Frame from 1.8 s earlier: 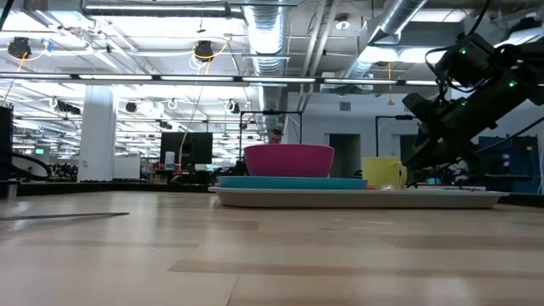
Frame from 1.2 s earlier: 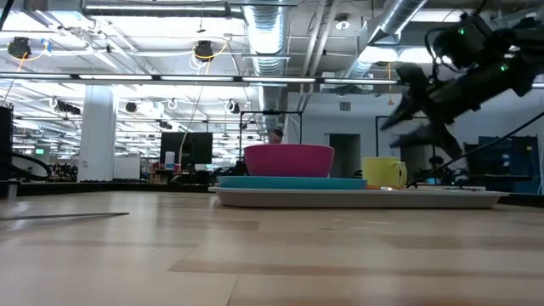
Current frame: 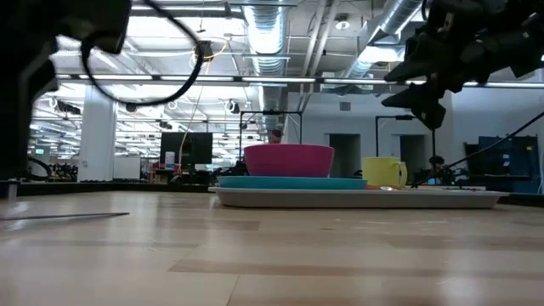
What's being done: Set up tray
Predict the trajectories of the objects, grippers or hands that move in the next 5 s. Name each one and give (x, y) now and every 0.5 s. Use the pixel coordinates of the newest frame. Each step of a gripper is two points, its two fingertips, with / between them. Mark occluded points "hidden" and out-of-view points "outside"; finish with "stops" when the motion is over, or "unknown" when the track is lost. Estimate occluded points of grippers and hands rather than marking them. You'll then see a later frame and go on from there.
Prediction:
knife with striped handle: (58, 217) (58, 217) (58, 217) (84, 189) (145, 142) (199, 127) (252, 112) (293, 103) (324, 97) (355, 92) (413, 127)
robot's left gripper: (17, 171)/(9, 170) outside outside outside (239, 112)/(240, 112) (292, 83)/(293, 83) (292, 81)/(293, 81) (292, 82)/(294, 82) (289, 82)/(299, 83) (277, 4)/outside outside
robot's right gripper: (384, 82)/(383, 103) (387, 71)/(381, 91) (387, 74)/(381, 94) (377, 77)/(373, 96) (335, 45)/(329, 69) (292, 54)/(294, 75) (283, 44)/(285, 61) (284, 56)/(284, 57) (285, 71)/(285, 71) (335, 46)/(335, 46) (388, 102)/(388, 102)

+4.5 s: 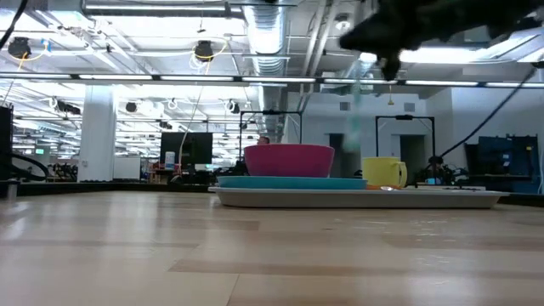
knife with striped handle: (355, 92) (413, 127) (413, 159) (416, 167) (419, 176) hidden hidden hidden hidden hidden hidden
robot's left gripper: (277, 4)/outside outside (281, 19)/(289, 17) (277, 24)/(285, 22) (277, 25)/(285, 22) (278, 27)/(287, 24) (278, 28)/(286, 26) (213, 15)/(218, 16) outside (115, 46)/(117, 40) (112, 14)/(112, 0)
robot's right gripper: (335, 46)/(335, 46) (388, 102)/(388, 102) (381, 151)/(381, 151) (382, 157)/(383, 160) (385, 164)/(390, 173) (386, 170)/(390, 178) (393, 178)/(398, 184) (391, 109)/(393, 119) (436, 20)/(426, 35) (425, 60)/(417, 72) (416, 80)/(413, 88)

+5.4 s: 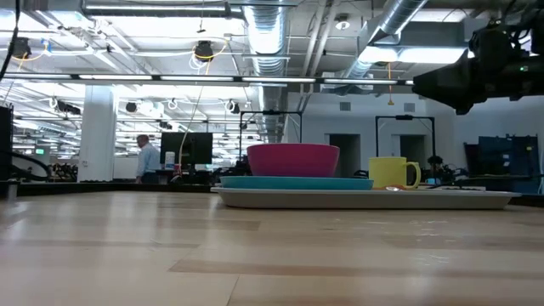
robot's left gripper: outside outside (145, 19)/(138, 12) (150, 68)/(145, 64) (150, 98)/(147, 96) stops

